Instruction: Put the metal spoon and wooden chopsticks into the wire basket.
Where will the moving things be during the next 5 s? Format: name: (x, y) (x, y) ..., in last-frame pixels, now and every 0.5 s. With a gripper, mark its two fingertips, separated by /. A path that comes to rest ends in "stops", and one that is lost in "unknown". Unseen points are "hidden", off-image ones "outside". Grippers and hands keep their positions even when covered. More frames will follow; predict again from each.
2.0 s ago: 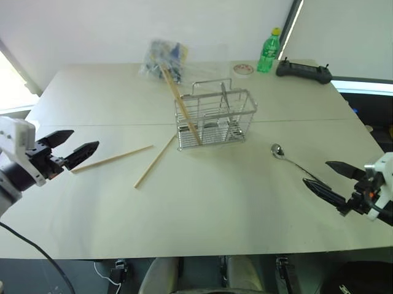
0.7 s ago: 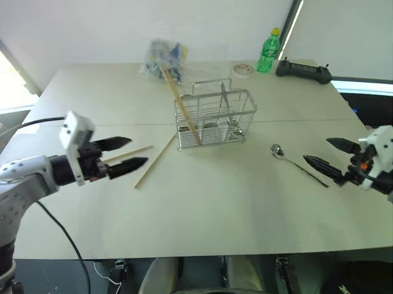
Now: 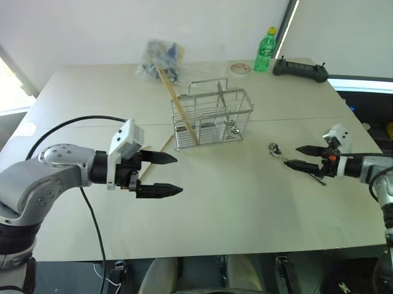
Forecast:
metal spoon: (297, 165) (295, 165) (292, 165) (276, 127) (249, 62) (233, 58) (234, 97) (237, 108) (241, 110) stops
left gripper: (177, 160)/(183, 189) (178, 156)/(184, 185) (179, 151)/(185, 181) (178, 141)/(186, 170) (177, 129)/(187, 155) (168, 111)/(182, 135) (166, 107)/(181, 130) (163, 102)/(177, 126) (142, 109)/(154, 132) (119, 122)/(129, 143) (129, 128)/(138, 148)
right gripper: (295, 149)/(284, 162) (291, 154)/(283, 163) (286, 159)/(282, 163) (270, 122)/(267, 125) (246, 59)/(243, 62) (233, 55)/(228, 56) (236, 58)/(220, 60) (264, 45)/(239, 49) (285, 62)/(266, 82) (266, 125)/(259, 158) (265, 134)/(256, 166)

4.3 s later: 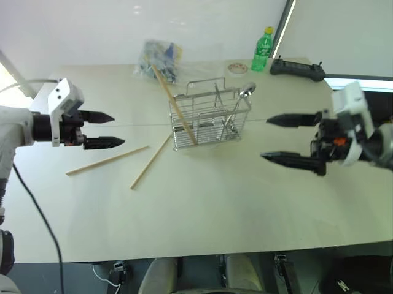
wooden chopstick: (112, 159) (112, 159) (112, 159) (112, 159) (117, 114) (123, 69) (150, 32) (185, 43) (196, 80) (200, 98) (201, 100)
left gripper: (115, 119)/(125, 141) (125, 125)/(134, 146) (135, 131)/(143, 151) (144, 140)/(150, 154) (133, 86)/(139, 95) (123, 32)/(128, 36) outside (189, 0)/(193, 1) (192, 13)/(205, 16) (152, 11)/(170, 13) (98, 54)/(122, 69)
right gripper: (266, 121)/(260, 155) (265, 130)/(257, 163) (265, 140)/(254, 171) (265, 146)/(251, 177) (263, 150)/(250, 180) (260, 153)/(248, 183) (259, 154)/(247, 183) (260, 151)/(248, 179) (262, 149)/(248, 176) stops

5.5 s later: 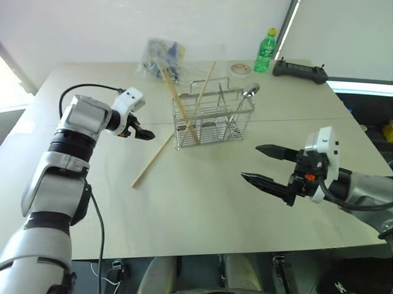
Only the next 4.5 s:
wooden chopstick: (155, 160) (155, 160) (155, 160) (155, 160) (140, 153) (98, 92) (123, 47) (167, 55) (185, 76) (204, 96)
left gripper: (140, 124)/(155, 137) (156, 129)/(170, 143) (160, 131)/(171, 141) (165, 133)/(172, 139) (158, 132)/(161, 134) (93, 64)/(97, 67) (111, 8)/(115, 9) (158, 3)/(168, 4) (173, 8)/(194, 10) (189, 13)/(220, 16)
right gripper: (255, 148)/(241, 174) (257, 146)/(240, 171) (256, 151)/(240, 177) (255, 156)/(241, 183) (254, 158)/(241, 186) (255, 159)/(242, 187) (256, 156)/(244, 184) (257, 155)/(244, 182) stops

